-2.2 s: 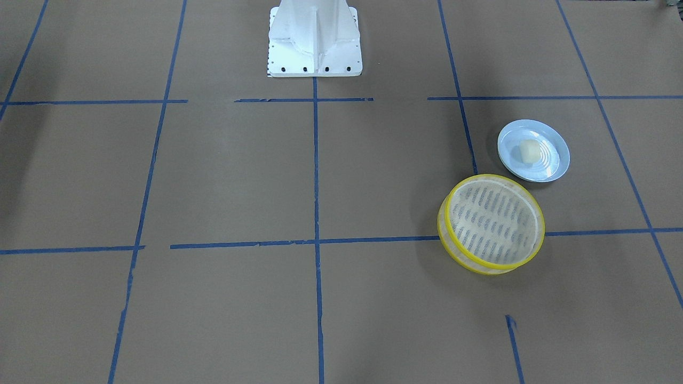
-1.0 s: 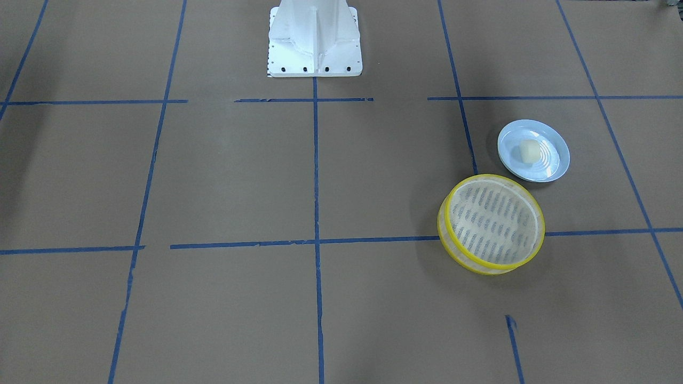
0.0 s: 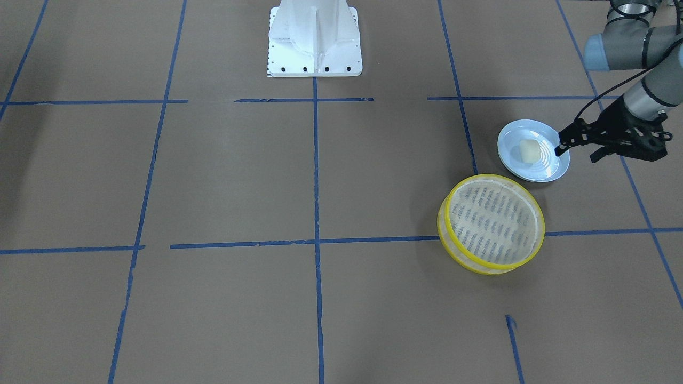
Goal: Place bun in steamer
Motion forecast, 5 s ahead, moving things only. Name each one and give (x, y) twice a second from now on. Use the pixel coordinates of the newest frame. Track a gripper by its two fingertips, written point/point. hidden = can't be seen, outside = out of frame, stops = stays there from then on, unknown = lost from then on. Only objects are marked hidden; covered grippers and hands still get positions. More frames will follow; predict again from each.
white bun: (530, 153) (530, 153) (530, 153) (530, 153) (530, 153) (530, 153) (525, 172) (520, 192) (514, 209) (501, 212) (489, 215)
robot's left gripper: (593, 159)/(560, 154) (556, 155)/(525, 154) (549, 151)/(519, 152) (545, 151)/(519, 151) (541, 151)/(520, 151) (534, 150)/(524, 150) (525, 147)/(515, 147) (525, 173)/(514, 173) (516, 208)/(505, 209) (504, 216)/(493, 216) (494, 212)/(483, 213)

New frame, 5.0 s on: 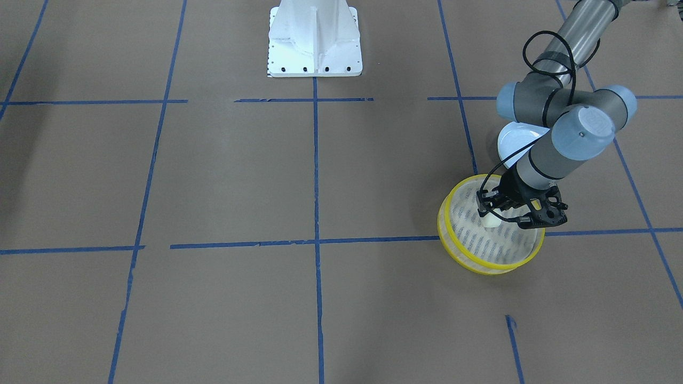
robot's left gripper: (494, 212)/(483, 213) (503, 210)/(475, 212) (536, 216)/(500, 217) (618, 190)/(580, 187) outside/(678, 145) outside outside outside outside outside outside

